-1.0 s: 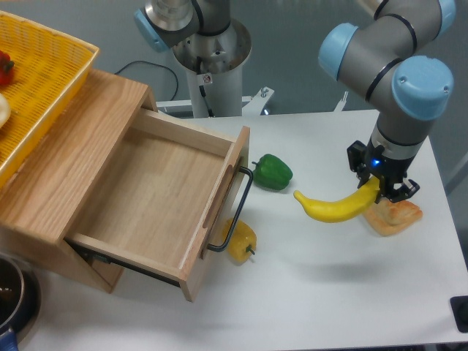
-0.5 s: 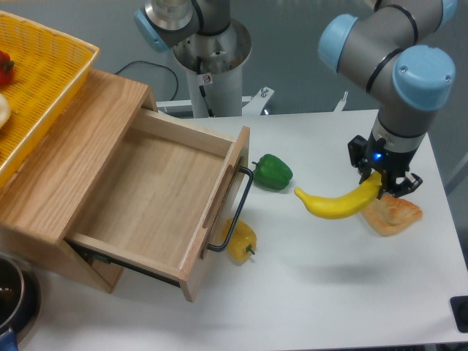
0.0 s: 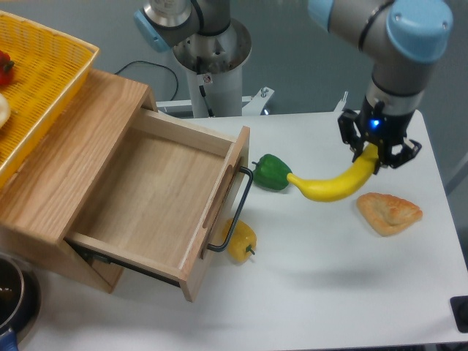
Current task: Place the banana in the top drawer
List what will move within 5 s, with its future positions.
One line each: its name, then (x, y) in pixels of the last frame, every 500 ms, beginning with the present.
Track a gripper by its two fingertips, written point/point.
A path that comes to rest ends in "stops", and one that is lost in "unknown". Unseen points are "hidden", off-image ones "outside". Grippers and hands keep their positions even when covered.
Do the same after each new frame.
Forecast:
yellow banana: (339, 182) (311, 158) (243, 150) (184, 163) (154, 181) (156, 193) (162, 202) (159, 212) stops
gripper: (369, 167)/(363, 164) (342, 139)/(335, 137) (275, 129)/(267, 127) (215, 141)/(208, 139) (185, 158)/(178, 155) (185, 166)/(178, 164) (191, 172)/(184, 170) (185, 183)/(178, 182) (186, 185)/(178, 183) (186, 187)/(175, 185) (191, 189)/(170, 184)

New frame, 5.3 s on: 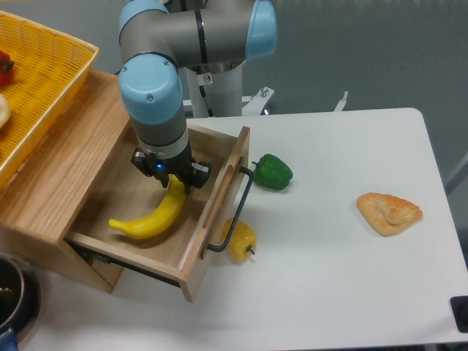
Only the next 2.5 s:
gripper: (191, 189)/(168, 184) (191, 188)/(164, 182) (192, 175)/(160, 169) (206, 154)/(170, 148) (256, 150)/(216, 145) (344, 173)/(304, 166)

